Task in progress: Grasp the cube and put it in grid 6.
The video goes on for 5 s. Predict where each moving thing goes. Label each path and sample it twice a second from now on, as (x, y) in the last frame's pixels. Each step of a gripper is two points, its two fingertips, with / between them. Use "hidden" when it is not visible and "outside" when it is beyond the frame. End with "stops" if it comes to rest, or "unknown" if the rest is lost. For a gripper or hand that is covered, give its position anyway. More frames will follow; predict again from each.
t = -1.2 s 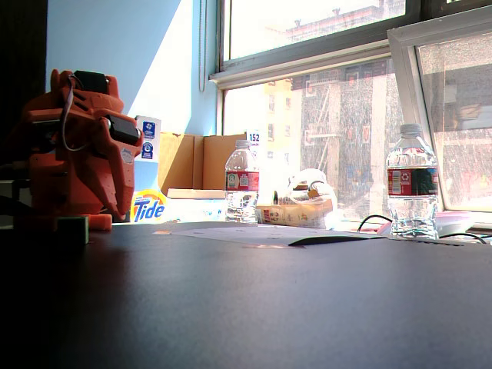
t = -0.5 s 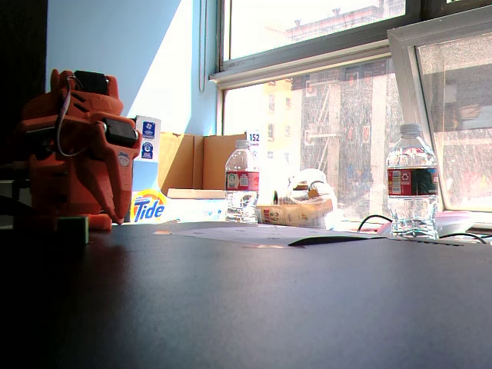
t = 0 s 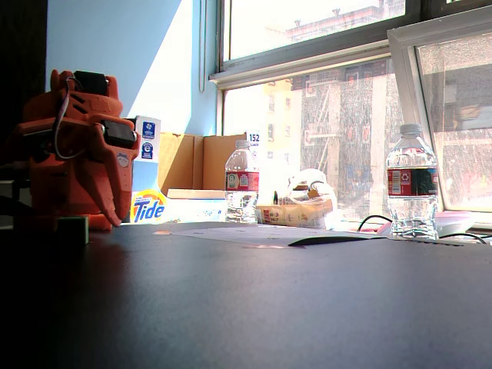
green cube: (73, 231) (73, 231) (73, 231) (73, 231) (73, 230) (74, 225) (99, 198) (159, 151) (223, 171) (228, 188) (233, 205)
orange gripper: (118, 226)/(121, 220) (107, 226)/(114, 214) (92, 218)/(99, 210) (83, 223)/(92, 217) (76, 231)/(86, 225) (61, 231)/(67, 226) (86, 204)/(93, 197) (143, 152)/(163, 150) (209, 174)/(231, 174) (214, 189)/(237, 191) (219, 204)/(243, 209)

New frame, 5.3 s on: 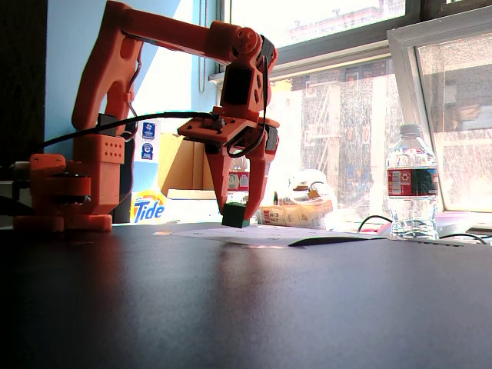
green cube: (236, 215) (234, 227) stops
orange gripper: (222, 214)/(247, 219) (221, 194)/(264, 200) (195, 107)/(205, 103) (168, 123)/(171, 117) (142, 165)/(145, 160) (122, 201)/(124, 197) (127, 213)/(129, 208) (133, 224)/(134, 219) (137, 229)/(139, 224) (142, 221)/(143, 216) (143, 218)/(145, 212)

